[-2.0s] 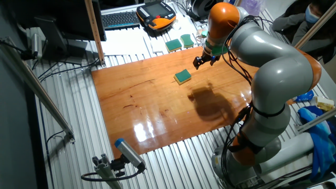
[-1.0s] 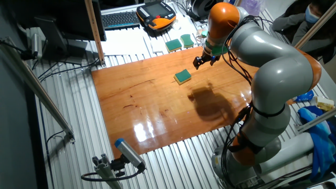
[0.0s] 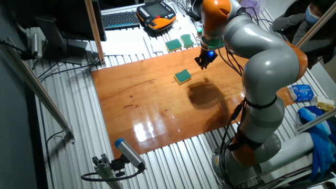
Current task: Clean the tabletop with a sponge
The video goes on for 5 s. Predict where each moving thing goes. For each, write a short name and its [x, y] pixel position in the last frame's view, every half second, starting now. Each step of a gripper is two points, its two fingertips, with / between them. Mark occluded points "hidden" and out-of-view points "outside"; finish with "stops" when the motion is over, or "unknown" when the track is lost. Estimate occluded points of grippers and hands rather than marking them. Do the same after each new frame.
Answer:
gripper: [201, 68]/[204, 67] [203, 68]/[203, 68] [203, 68]/[203, 68] [203, 67]/[203, 67] [203, 67]/[203, 67] [202, 68]/[203, 67] [193, 68]/[197, 67] [187, 70]/[191, 69] [188, 70]/[192, 69] [188, 70]/[192, 68] [183, 69]/[190, 67]

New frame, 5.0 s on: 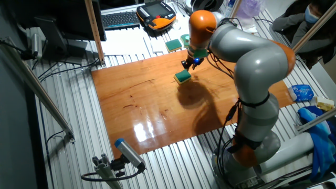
green and yellow sponge: [183, 77] [183, 77] [183, 77] [183, 77] [183, 77] [183, 77] [182, 77] [182, 78] [181, 79] [177, 83] [175, 87]
gripper: [187, 69]/[192, 68] [180, 68]/[187, 67] [180, 70]/[184, 69] [180, 72]/[184, 71] [180, 74]/[184, 73] [180, 75]/[184, 74] [182, 75]/[182, 75] [181, 75]/[181, 75] [180, 76]/[180, 76] [176, 80]/[176, 80] [174, 84]/[174, 84]

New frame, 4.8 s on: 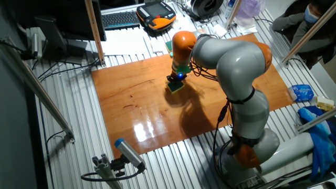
green and yellow sponge: [175, 86] [176, 89] [181, 89] [186, 86] [187, 83] [181, 81] [178, 83] [175, 86] [176, 90] [180, 92] [183, 91]
gripper: [174, 84]/[174, 84] [175, 86]/[175, 86] [181, 87]/[181, 87] [186, 83]/[186, 83] [186, 79]/[186, 79] [179, 78]/[179, 78] [174, 79]/[174, 79] [172, 83]/[172, 83] [175, 88]/[175, 88] [180, 89]/[180, 89] [183, 88]/[183, 88]

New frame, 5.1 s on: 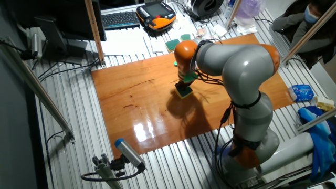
green and yellow sponge: [184, 91] [188, 88] [192, 84] [197, 82] [201, 81] [205, 79] [203, 80] [204, 80] [205, 79] [202, 77] [197, 78]
gripper: [184, 88]/[184, 88] [188, 84]/[188, 84] [192, 80]/[192, 80] [197, 77]/[197, 77] [203, 75]/[203, 75] [203, 77]/[203, 77] [200, 78]/[200, 78] [201, 78]/[201, 78] [204, 76]/[204, 76] [200, 74]/[200, 74] [195, 72]/[195, 72]

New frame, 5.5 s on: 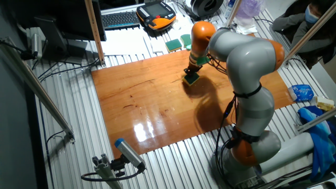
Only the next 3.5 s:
green and yellow sponge: [191, 79] [187, 83] [181, 85] [174, 85] [172, 85] [175, 83] [180, 80] [181, 78]
gripper: [190, 75]/[190, 75] [185, 80]/[185, 80] [180, 81]/[180, 81] [173, 81]/[173, 81] [171, 82]/[171, 82] [174, 81]/[174, 81] [180, 76]/[180, 76] [180, 73]/[182, 72]

